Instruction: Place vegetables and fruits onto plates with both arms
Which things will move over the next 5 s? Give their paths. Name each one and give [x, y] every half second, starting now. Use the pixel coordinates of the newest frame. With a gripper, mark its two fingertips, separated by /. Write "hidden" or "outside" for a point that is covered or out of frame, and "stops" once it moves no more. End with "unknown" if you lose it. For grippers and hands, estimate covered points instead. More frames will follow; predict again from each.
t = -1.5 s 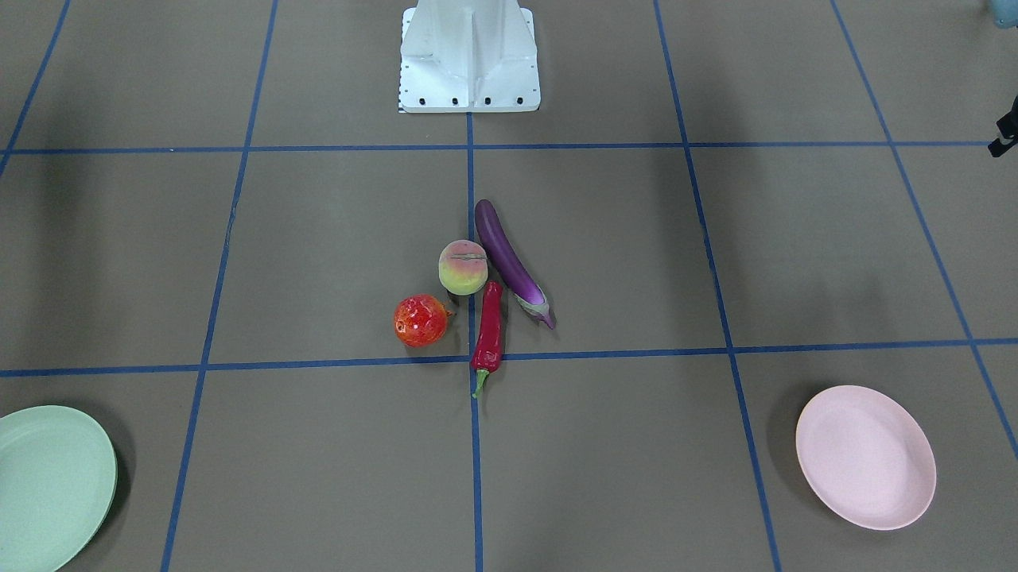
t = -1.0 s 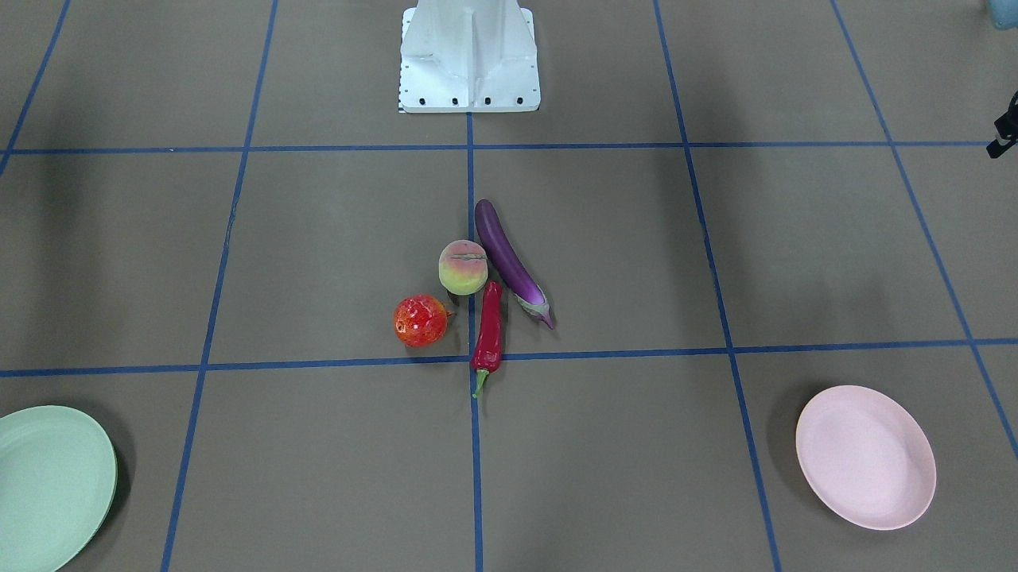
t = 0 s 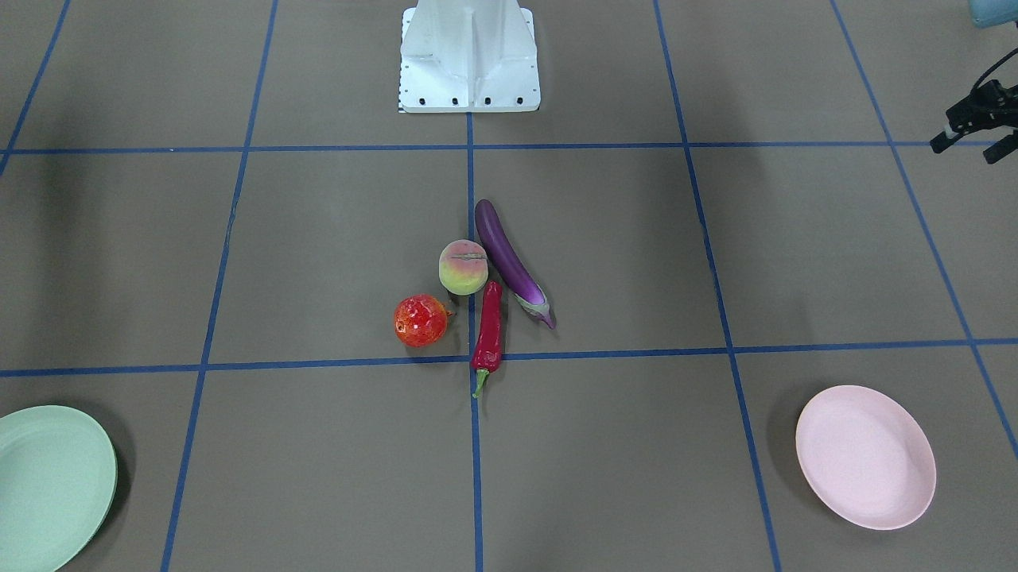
purple eggplant: [512, 262] [512, 262] [512, 262] [512, 262] [511, 262] [510, 262] [528, 269] [616, 299] [785, 372] [879, 427] [885, 460]
robot's left gripper: [980, 161]/[930, 151] [820, 186]/[772, 183] [630, 232]/[581, 246] [571, 264]/[525, 287] [555, 278]/[514, 301] [546, 284]/[512, 304] [534, 289]/[518, 298] [633, 320]/[616, 330] [837, 409]/[820, 421] [950, 451]/[941, 471] [967, 465]/[958, 496]
robot's right gripper: outside outside outside outside outside outside outside [0, 207]/outside [29, 207]/outside [37, 209]/outside [50, 209]/outside

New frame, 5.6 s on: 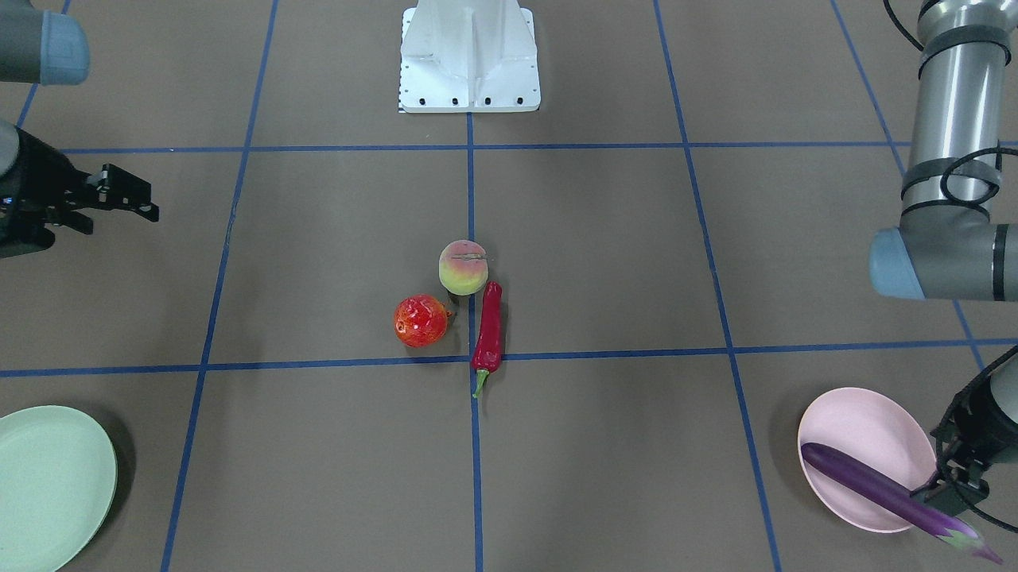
red pomegranate: [420, 321] [420, 321] [420, 321] [420, 321] [420, 322] [421, 322] [422, 322] [423, 321] [338, 367] [227, 422] [48, 481]
robot's left gripper: [941, 440]/[922, 498] [806, 362]/[778, 406] [713, 309]/[682, 347] [647, 258]/[611, 293] [643, 254]/[606, 288] [642, 254]/[605, 288] [642, 253]/[605, 288] [641, 253]/[604, 287] [620, 246]/[581, 279] [573, 258]/[522, 279] [543, 295]/[484, 300]
robot's right gripper: [157, 216]/[96, 228] [317, 228]/[260, 227] [392, 276]/[337, 269] [419, 314]/[365, 303] [430, 325]/[378, 314] [438, 324]/[389, 314] [436, 326]/[397, 317] [437, 324]/[402, 315] [417, 337]/[381, 326] [241, 428]/[194, 420] [48, 494]/outside

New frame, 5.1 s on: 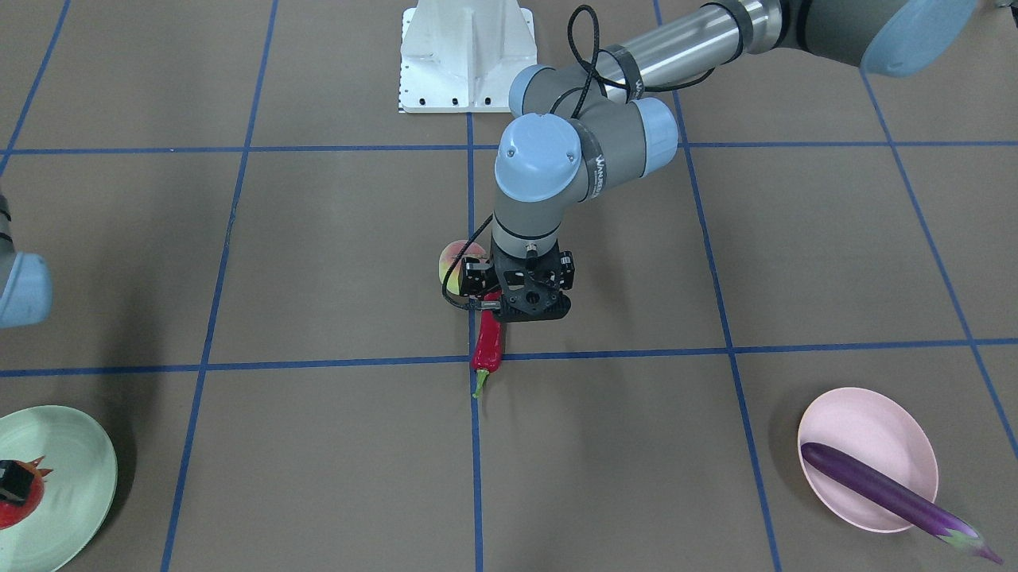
red chili pepper: [488, 334] [488, 334] [486, 336] [483, 340] [564, 377] [710, 430] [888, 467] [914, 465] [915, 456] [897, 449] [888, 445]
robot's left gripper: [541, 299]/[483, 302] [523, 329]/[465, 327] [514, 334]/[464, 332] [498, 323]/[464, 322] [528, 352]/[511, 352] [712, 412]/[694, 414] [884, 449]/[867, 456] [913, 444]/[899, 455] [886, 437]/[881, 452] [878, 419]/[868, 456] [899, 411]/[883, 465]
robot's right gripper: [22, 498]/outside outside outside outside [10, 468]/outside [33, 448]/outside [72, 423]/outside [93, 401]/[18, 399] [104, 373]/[28, 370] [122, 360]/[47, 357] [251, 307]/[187, 298]

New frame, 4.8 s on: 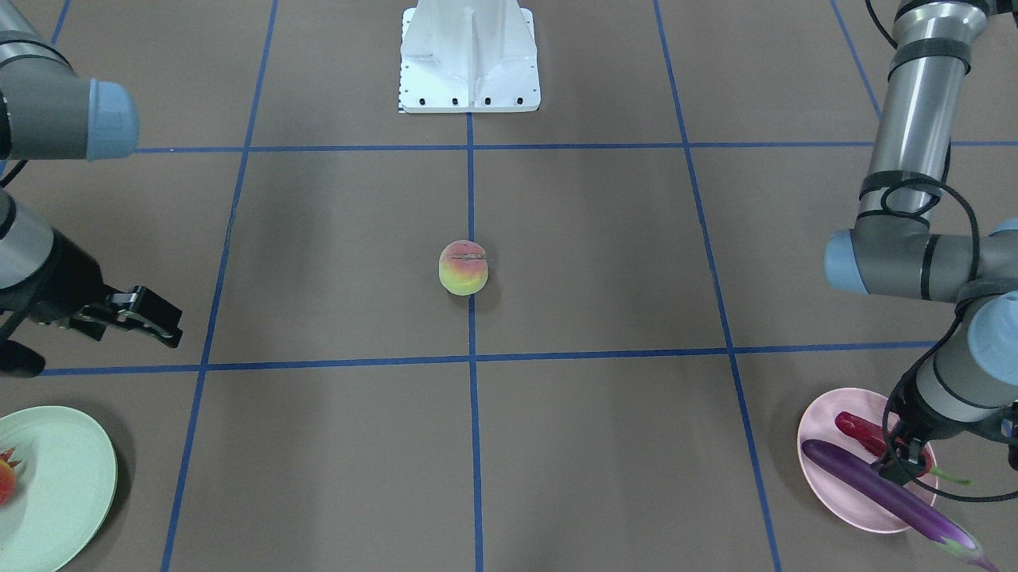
pink and yellow peach: [463, 267] [463, 267] [463, 267] [463, 267] [463, 267] [464, 268] [457, 275] [425, 300] [393, 324] [341, 356] [178, 431]
robot's left gripper: [891, 412]/[877, 466] [891, 401]/[872, 455] [880, 373]/[859, 424] [878, 367]/[857, 418] [879, 357]/[858, 407] [877, 351]/[856, 400] [875, 351]/[854, 400] [872, 349]/[850, 398] [868, 342]/[846, 392] [844, 332]/[818, 379] [826, 324]/[798, 368]
robot's right gripper: [177, 340]/[106, 334] [334, 273]/[275, 259] [443, 243]/[391, 225] [478, 262]/[435, 238] [480, 267]/[439, 243] [480, 272]/[439, 247] [483, 285]/[446, 259] [485, 289]/[450, 265] [472, 294]/[439, 270] [348, 388]/[306, 359] [163, 489]/[108, 460]

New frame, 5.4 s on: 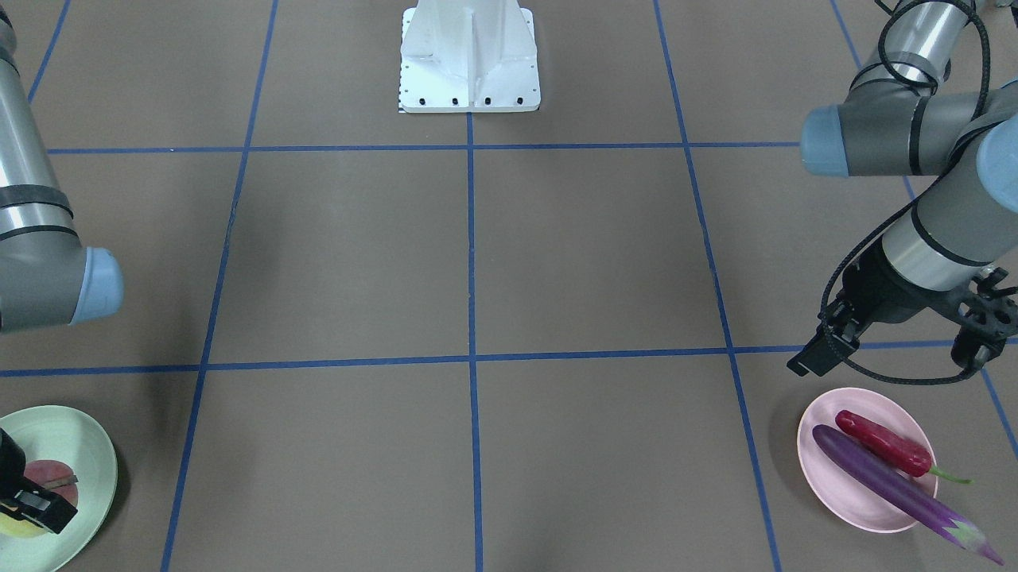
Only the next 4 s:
robot's left gripper: [824, 323]/[795, 367] [841, 326]/[802, 362] [928, 314]/[872, 326] [984, 239]/[923, 237] outside/[962, 175] outside/[973, 143] outside/[976, 138] outside/[977, 144] outside/[986, 161]
robot's right gripper: [60, 523]/[1, 497] [42, 515]/outside [31, 454]/outside [13, 301]/outside outside outside outside stops

